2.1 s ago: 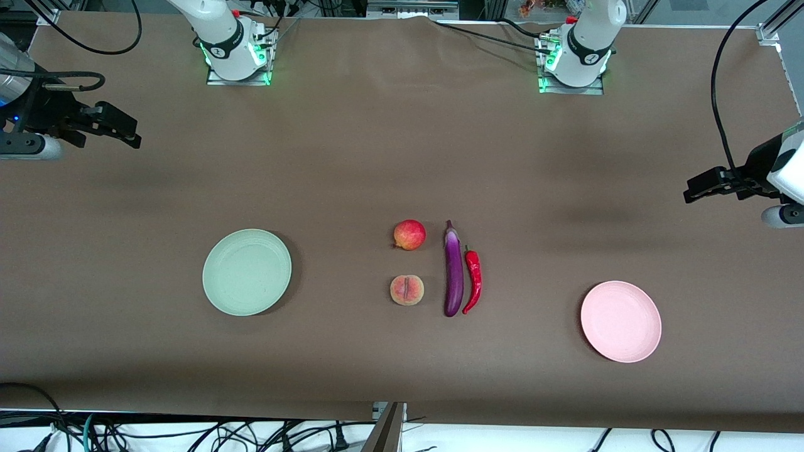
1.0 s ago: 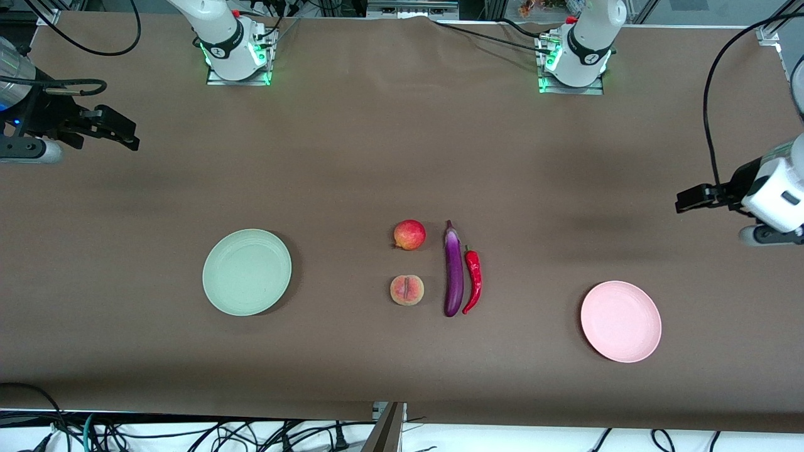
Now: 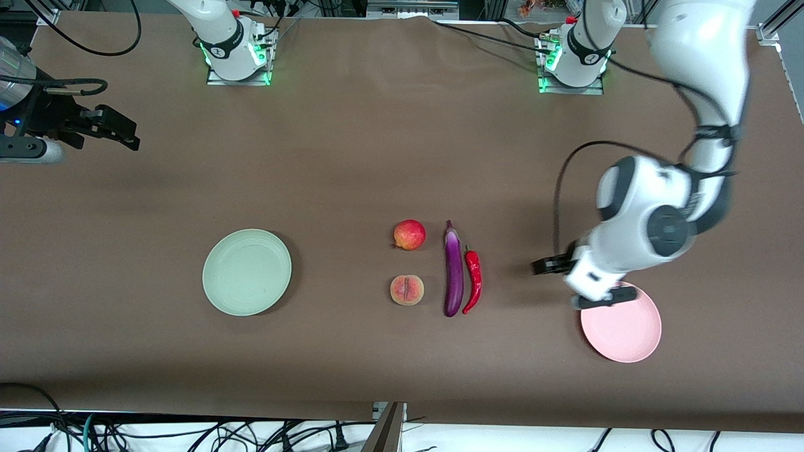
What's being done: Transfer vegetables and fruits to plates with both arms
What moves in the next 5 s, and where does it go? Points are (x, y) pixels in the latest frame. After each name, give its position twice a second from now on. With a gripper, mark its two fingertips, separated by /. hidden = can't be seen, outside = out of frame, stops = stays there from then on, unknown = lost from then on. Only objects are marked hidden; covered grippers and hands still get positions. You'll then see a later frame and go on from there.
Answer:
red chili pepper: (474, 280) (474, 280) (474, 280) (474, 280) (492, 285) (550, 300) (607, 314) (612, 317) stops
red pomegranate: (410, 235) (410, 235) (410, 235) (410, 235) (410, 235) (410, 235) (410, 235) (410, 235) (409, 235) (409, 236) (388, 235)
robot's left gripper: (538, 270)/(574, 264) (481, 280)/(514, 276) (464, 281)/(496, 277) (467, 288)/(498, 284) (476, 290)/(489, 288) (506, 305)/(514, 305) (607, 325)/(616, 326) (619, 327)/(632, 329) (611, 330)/(648, 335) (532, 319)/(567, 321) (473, 297)/(507, 295)
robot's right gripper: (84, 144)/(135, 146) (84, 144)/(135, 145) (84, 143)/(135, 145) (85, 143)/(136, 145) (118, 162)/(167, 161) (175, 189)/(219, 184) (304, 213)/(342, 217) (380, 223)/(411, 234) (389, 227)/(418, 239) (393, 230)/(421, 241) (390, 235)/(413, 244)

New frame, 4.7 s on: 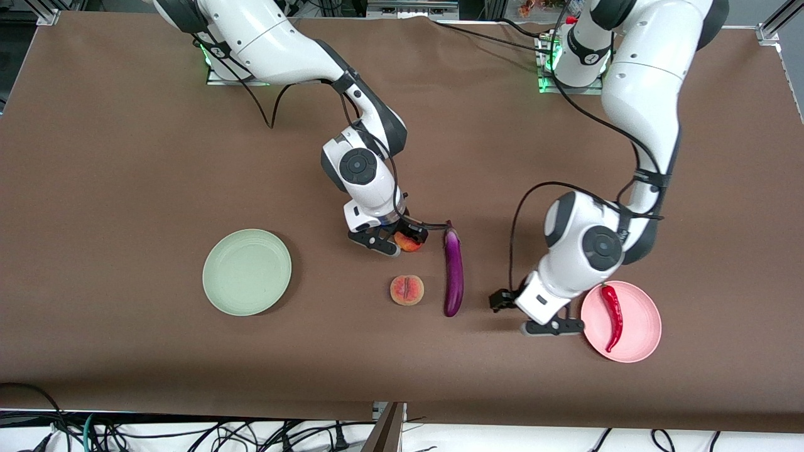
purple eggplant: (454, 270) (454, 270) (454, 270) (498, 284) (570, 307) (617, 320) (628, 321) (640, 321) stops
red pomegranate: (408, 236) (369, 235) (329, 234) (296, 239) (268, 247) (251, 252) stops
pink-yellow peach: (407, 290) (407, 290) (407, 290) (407, 290) (407, 290) (407, 290) (408, 290) (409, 290) (410, 288) (387, 286) (353, 284)
robot's left gripper: (495, 308)/(530, 307) (451, 283)/(484, 282) (445, 270)/(474, 270) (455, 275)/(469, 274) (549, 309)/(564, 310) (624, 315)/(640, 317) (633, 314)/(648, 316) (628, 321)/(660, 325) (625, 320)/(663, 326) (659, 300)/(704, 303) (697, 214)/(750, 217)
robot's right gripper: (395, 233)/(418, 242) (386, 232)/(409, 242) (338, 228)/(365, 235) (233, 251)/(261, 250) (229, 254)/(264, 251) (327, 237)/(361, 245) (397, 272)/(428, 275) (399, 284)/(431, 282) (395, 286)/(427, 282) (395, 288)/(423, 285) (339, 281)/(371, 277)

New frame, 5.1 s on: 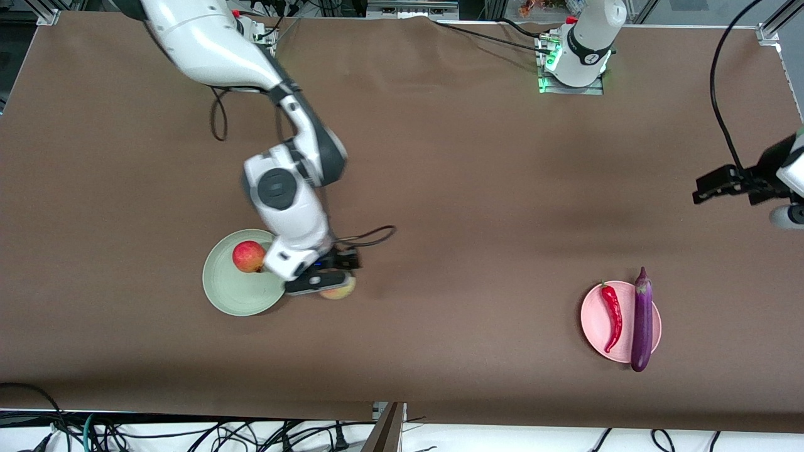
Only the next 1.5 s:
pink-yellow peach: (337, 282) (268, 276) (263, 288) (266, 275)
robot's left gripper: (695, 199)/(746, 199) (671, 171)/(721, 171) (670, 174)/(720, 173) (673, 180)/(723, 178)
robot's right gripper: (317, 280)/(349, 274) (237, 275)/(266, 266) (209, 267)/(244, 257) (148, 247)/(188, 238)

